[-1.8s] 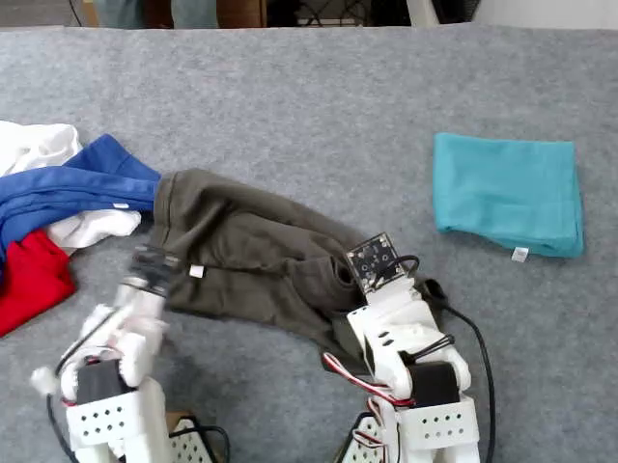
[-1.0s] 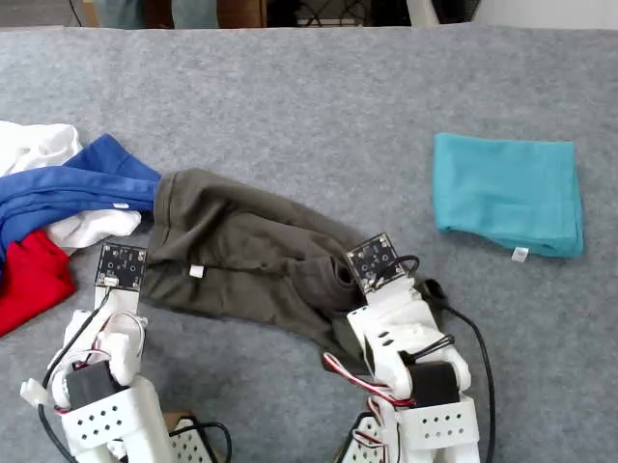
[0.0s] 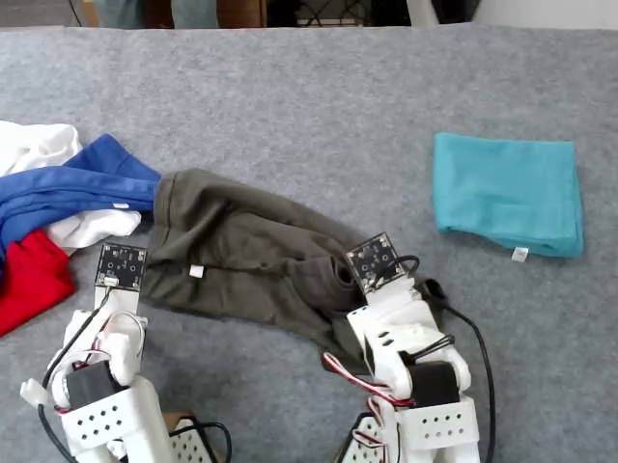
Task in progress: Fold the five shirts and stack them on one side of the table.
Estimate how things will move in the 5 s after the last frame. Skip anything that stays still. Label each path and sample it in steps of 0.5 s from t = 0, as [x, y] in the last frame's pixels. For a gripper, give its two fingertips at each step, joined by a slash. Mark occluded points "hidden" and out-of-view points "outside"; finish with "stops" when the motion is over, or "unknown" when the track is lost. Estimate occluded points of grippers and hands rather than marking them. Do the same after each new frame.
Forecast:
left gripper: [134, 287]/[142, 287] [111, 273]/[123, 272] [87, 260]/[103, 257] [116, 257]/[135, 257] [159, 257]/[180, 260] [160, 250]/[168, 252] [148, 253]/[156, 254] [135, 260]/[143, 260] [125, 278]/[132, 278] [124, 295]/[132, 295] [125, 296]/[132, 296]

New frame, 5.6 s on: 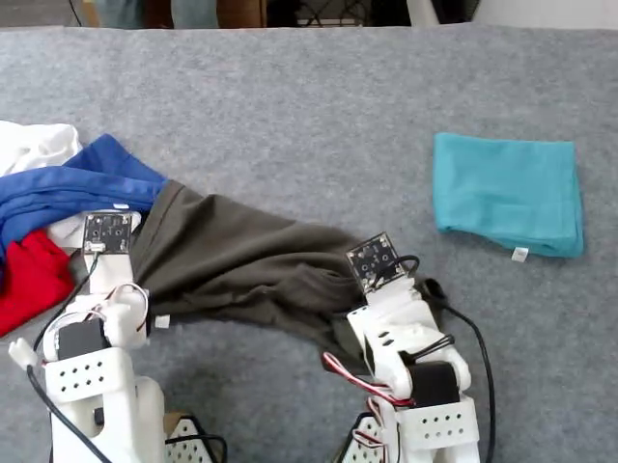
dark olive T-shirt: [273, 275] [273, 275] [273, 275] [273, 275] [273, 275] [273, 275] [286, 271] [296, 241] [329, 221] [338, 213] [300, 213]
left gripper: [126, 297]/[133, 297] [127, 299]/[135, 299] [129, 300]/[137, 300] [125, 294]/[133, 294] [124, 291]/[131, 291] [122, 289]/[130, 289] [98, 247]/[106, 247] [51, 198]/[60, 197] outside outside outside
right gripper: [382, 305]/[390, 301] [382, 305]/[390, 301] [382, 305]/[390, 301] [382, 305]/[390, 301] [381, 305]/[388, 301] [378, 303]/[386, 299] [398, 241]/[406, 239] [452, 128]/[462, 127] [542, 114]/[555, 110] [570, 99]/[583, 95] [493, 46]/[505, 44]

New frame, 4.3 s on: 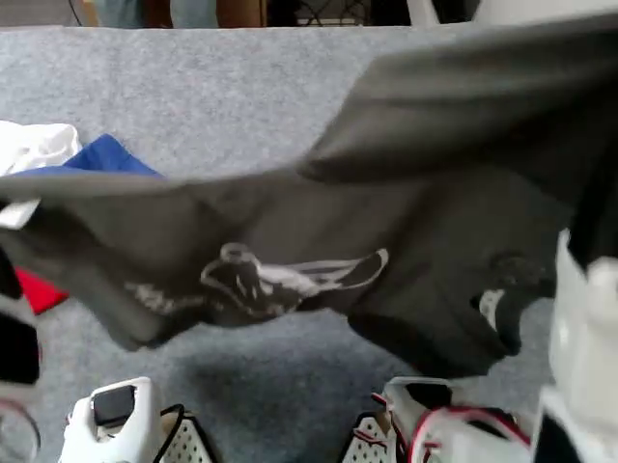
dark olive T-shirt: [352, 212] [315, 213] [278, 214] [272, 208] [273, 201] [275, 194] [277, 218] [277, 239] [276, 245] stops
left gripper: outside outside [48, 141]/[58, 139] [68, 136]/[77, 135] [92, 130]/[100, 130] [116, 125]/[124, 125] [135, 199]/[142, 200] [147, 267]/[154, 269] [151, 297]/[158, 299] [142, 300]/[158, 304] [126, 283]/[150, 289]
right gripper: [601, 121]/[614, 116] [524, 68]/[536, 64] [447, 14]/[458, 13] [420, 6]/[429, 4] [404, 8]/[413, 6] [389, 11]/[397, 8] [389, 100]/[396, 95] [399, 192]/[406, 186] [419, 257]/[425, 251] [421, 272]/[431, 262] [406, 264]/[422, 249]

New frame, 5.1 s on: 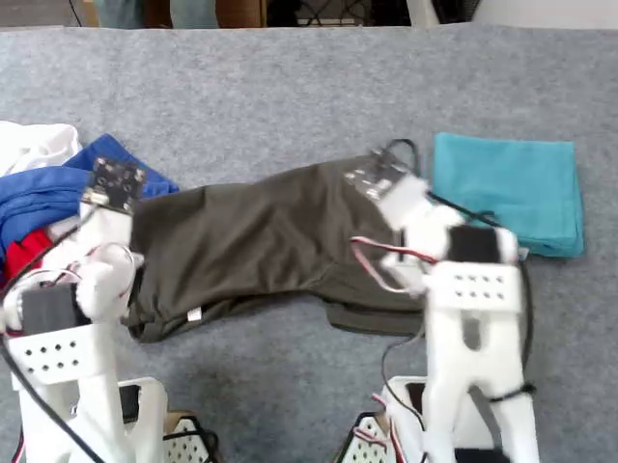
blue shirt: [71, 190] [71, 190] [71, 190] [71, 190] [71, 190] [71, 190] [71, 190] [71, 190] [70, 187] [67, 181] [50, 175]
left gripper: [118, 268]/[142, 274] [122, 282]/[148, 277] [120, 285]/[144, 280] [120, 285]/[143, 280] [120, 285]/[143, 280] [120, 285]/[144, 280] [120, 285]/[144, 280] [120, 285]/[144, 280] [107, 254]/[129, 248] [85, 202]/[105, 195] [43, 173]/[58, 164]
right gripper: [393, 254]/[409, 238] [335, 233]/[352, 221] [328, 257]/[346, 245] [349, 311]/[359, 293] [351, 274]/[365, 258] [349, 303]/[360, 287] [364, 305]/[375, 291] [365, 308]/[376, 295] [370, 283]/[381, 269] [376, 237]/[389, 224] [379, 206]/[392, 193]

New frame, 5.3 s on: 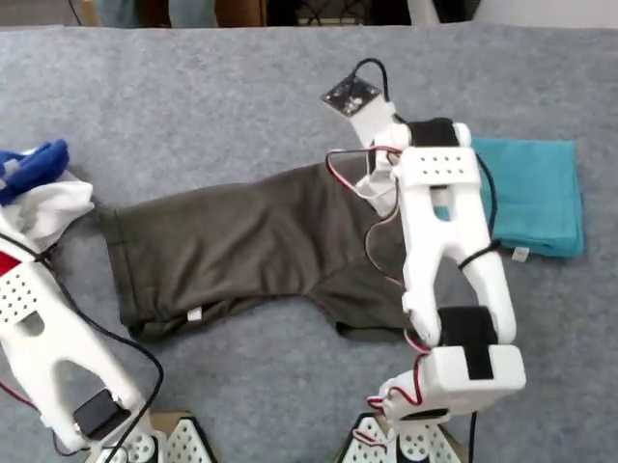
blue shirt: [27, 172] [41, 176] stops
left gripper: [0, 175]/[10, 166] [24, 141]/[47, 129] [64, 179]/[87, 170] [103, 217]/[127, 211] [110, 224]/[135, 220] [118, 262]/[141, 263] [148, 311]/[168, 317] [144, 310]/[163, 318] [135, 297]/[155, 304] stops
right gripper: [378, 200]/[391, 186] [366, 172]/[380, 159] [370, 172]/[384, 160] [375, 172]/[387, 161] [390, 166]/[403, 156] [394, 166]/[408, 155] [384, 221]/[400, 212] [408, 220]/[423, 213] [404, 219]/[419, 211] [411, 239]/[425, 227] [417, 258]/[432, 244]

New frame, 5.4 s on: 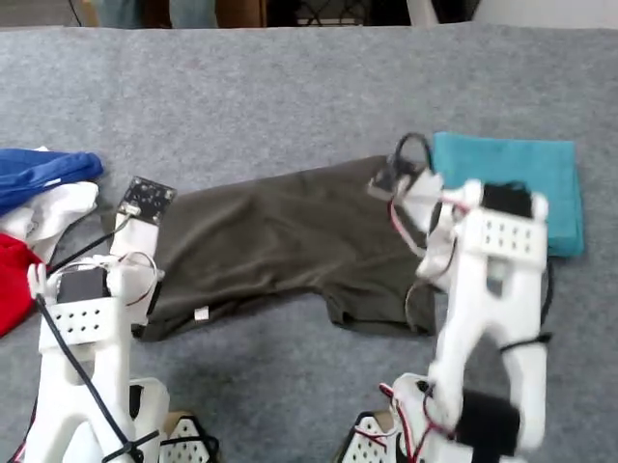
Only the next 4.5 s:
dark olive T-shirt: [281, 246] [281, 246] [281, 246] [281, 246] [281, 245] [274, 242] [267, 238] stops
left gripper: [135, 291]/[156, 298] [135, 286]/[157, 288] [135, 284]/[157, 284] [135, 284]/[157, 284] [135, 285]/[157, 285] [135, 285]/[157, 285] [135, 285]/[157, 285] [135, 285]/[157, 285] [122, 269]/[145, 266] [103, 246]/[127, 237]
right gripper: [423, 274]/[436, 257] [391, 307]/[396, 283] [373, 328]/[374, 300] [372, 329]/[372, 317] [373, 322]/[373, 314] [366, 266]/[366, 258] [357, 208]/[356, 200] [350, 195]/[350, 182] [382, 221]/[390, 200] [419, 257]/[431, 239]

